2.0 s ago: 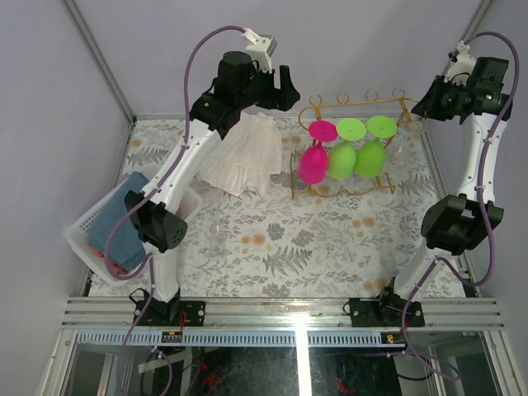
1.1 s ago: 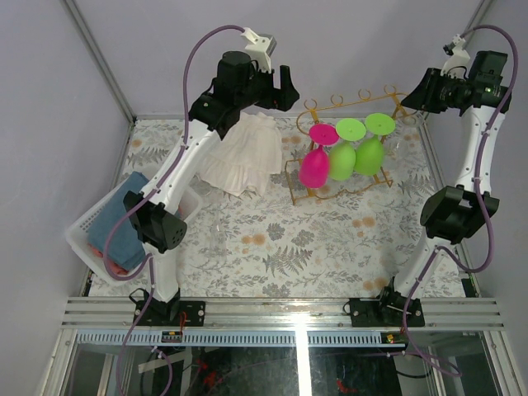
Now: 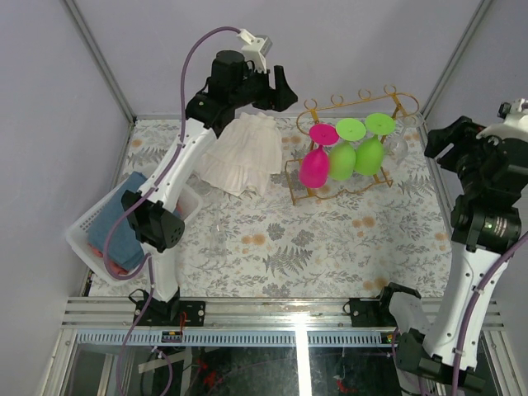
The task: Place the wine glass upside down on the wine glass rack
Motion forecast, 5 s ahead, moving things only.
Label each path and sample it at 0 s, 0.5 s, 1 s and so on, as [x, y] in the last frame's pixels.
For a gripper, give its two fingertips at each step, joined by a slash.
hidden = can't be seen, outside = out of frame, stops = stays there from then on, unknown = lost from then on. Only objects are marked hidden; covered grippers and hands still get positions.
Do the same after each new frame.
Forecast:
pink wine glass: [316, 158] [316, 158] [316, 158] [316, 158] [316, 158] [316, 158] [317, 160] [324, 167] [332, 170] [350, 168] [362, 166]
green wine glass: [344, 151] [344, 151] [344, 151] [344, 151] [344, 151] [344, 151] [345, 152] [350, 157] [356, 158] [366, 151] [369, 144]
green wine glass: [372, 146] [372, 146] [372, 146] [372, 146] [372, 146] [372, 146] [373, 147] [377, 150] [381, 147] [381, 134] [377, 126]
clear round wine glass: [399, 140] [399, 140] [399, 140] [399, 140] [399, 140] [399, 140] [400, 140] [404, 140] [406, 136] [394, 118] [383, 109]
robot's left gripper: [271, 90]/[291, 94] [278, 101]/[295, 105] [245, 100]/[262, 98] [268, 133]/[279, 131] [283, 145]/[292, 144] [282, 150]/[290, 149] [280, 157]/[288, 156] [277, 168]/[284, 167] [279, 175]/[286, 174] [283, 186]/[290, 186] [290, 193]/[297, 193]
robot's right gripper: [431, 130]/[456, 139] [398, 192]/[406, 198] [380, 216]/[385, 223] [379, 210]/[382, 214] [379, 213]/[379, 214] [379, 205]/[379, 205] [380, 194]/[380, 194] [379, 189]/[379, 189] [376, 184]/[376, 184] [365, 180]/[365, 180] [358, 178]/[358, 178]

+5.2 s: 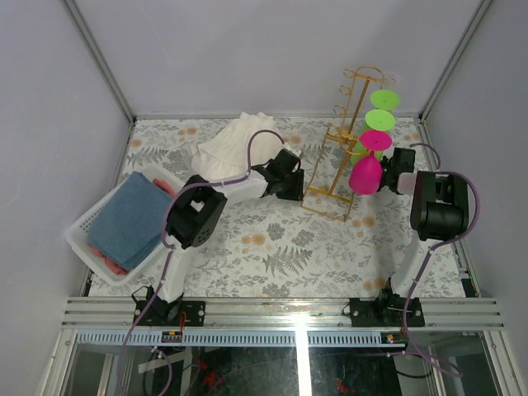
gold wire glass rack: [346, 147] [341, 148] [339, 152] stops
pink wine glass: [368, 165] [372, 165] [373, 166] [375, 167] [376, 167] [379, 160] [381, 156] stops
green wine glass: [370, 141] [369, 140] [364, 139] [360, 139] stops
green wine glass: [375, 122] [364, 120] [353, 120] [344, 120] stops
clear round wine glass: [378, 105] [360, 100] [343, 100] [332, 101] stops
robot's left gripper: [294, 196]/[301, 197] [301, 204]/[308, 205] [307, 213]/[314, 215] [312, 220]/[319, 221] [311, 221]/[318, 223] [307, 223]/[315, 225] [293, 224]/[307, 227] [268, 206]/[292, 207] [238, 184]/[269, 186] [224, 181]/[255, 184] [220, 181]/[251, 183]
robot's right gripper: [356, 177]/[356, 177] [352, 177]/[352, 177] [347, 177]/[347, 177] [342, 177]/[342, 177] [342, 177]/[342, 177] [352, 176]/[353, 177] [382, 180]/[386, 185] [394, 190]/[399, 203] [387, 211]/[391, 221] [349, 219]/[354, 228] [337, 209]/[342, 218]

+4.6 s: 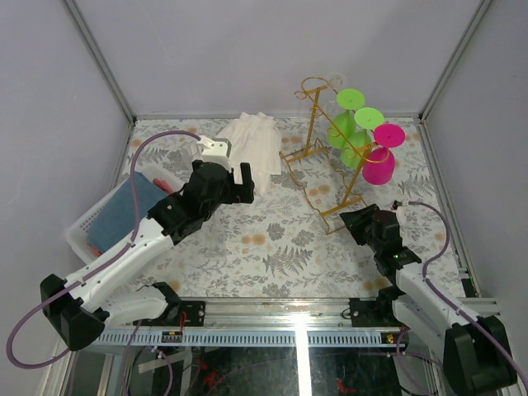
gold wire glass rack: [337, 154] [337, 154] [337, 154] [332, 150] [329, 146] stops
pink wine glass: [381, 156] [381, 156] [381, 156] [378, 148] [377, 140] [380, 135] stops
green wine glass: [360, 139] [360, 139] [360, 139] [356, 133] [353, 126] [354, 122] stops
green wine glass: [344, 120] [344, 120] [344, 120] [338, 115] [333, 110] stops
clear round wine glass: [332, 101] [332, 101] [332, 101] [324, 97] [317, 94] stops
robot's left gripper: [222, 181]/[253, 183] [219, 181]/[250, 183] [218, 180]/[249, 182] [217, 181]/[248, 182] [218, 181]/[248, 183] [213, 184]/[244, 185] [208, 182]/[239, 183] [204, 179]/[235, 181] [197, 178]/[229, 178] [180, 179]/[213, 178] [168, 193]/[201, 191]
robot's right gripper: [342, 214]/[347, 223] [335, 202]/[340, 211] [333, 205]/[335, 208] [331, 200]/[332, 202] [335, 195]/[337, 197] [340, 193]/[343, 195] [345, 196]/[358, 203] [354, 213]/[369, 222] [339, 223]/[354, 227] [286, 232]/[303, 231] [223, 201]/[236, 202]

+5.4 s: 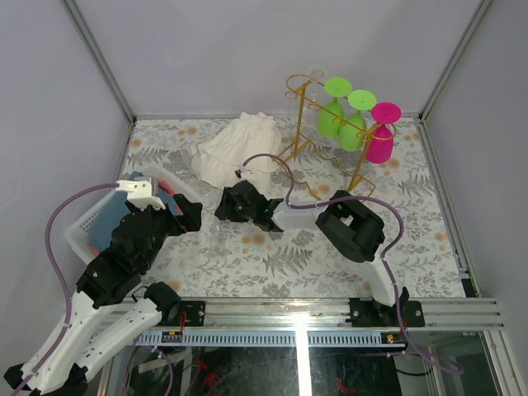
clear flute glass: [217, 229] [219, 230] [220, 230] [240, 209] [261, 186] [275, 153] [285, 128] [291, 123] [293, 122] [294, 127] [295, 138]
robot's right gripper: [216, 213]/[228, 214] [215, 218]/[220, 218] [217, 218]/[217, 218] [231, 204]/[232, 204] [255, 174]/[255, 174] [274, 135]/[274, 135] [280, 110]/[280, 110] [289, 110]/[289, 110] [292, 109]/[292, 109] [291, 109]/[291, 109] [287, 114]/[295, 113]

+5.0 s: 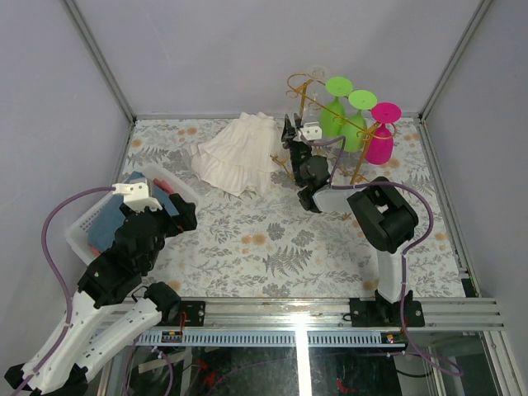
clear flute glass: [295, 139] [296, 150] [297, 158] stops
robot's right gripper: [287, 114]/[295, 113] [289, 123]/[295, 122] [286, 147]/[295, 143] [287, 163]/[297, 153] [294, 168]/[303, 157] [301, 167]/[309, 156] [306, 165]/[307, 163] [308, 161]/[308, 161] [301, 159]/[306, 153] [297, 165]/[303, 157] [298, 161]/[302, 156]

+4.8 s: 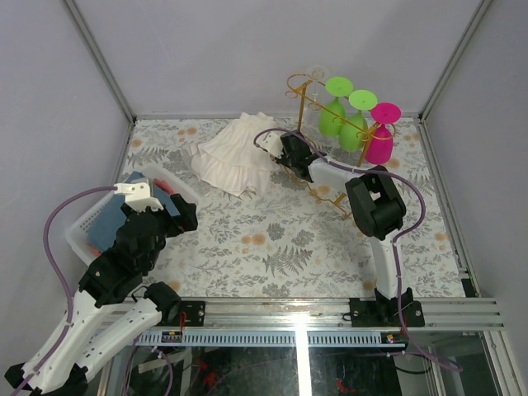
clear flute glass: [297, 160] [297, 160] [297, 160] [297, 160] [297, 160] [295, 164] [293, 169] [291, 177] [299, 192] [317, 197] [332, 198]
robot's left gripper: [163, 209]/[195, 204] [163, 209]/[195, 204] [163, 209]/[195, 204] [163, 209]/[195, 204] [163, 209]/[195, 204] [163, 209]/[195, 204] [163, 209]/[195, 204] [159, 210]/[190, 204] [167, 199]/[200, 197] [187, 184]/[219, 185] [189, 180]/[221, 182]
robot's right gripper: [298, 161]/[302, 156] [301, 160]/[301, 160] [303, 160]/[303, 159] [297, 164]/[306, 149] [301, 162]/[305, 154] [303, 160]/[304, 159] [305, 152]/[306, 151] [278, 169]/[279, 167] [274, 179]/[275, 178] [310, 173]/[311, 172] [340, 163]/[342, 162]

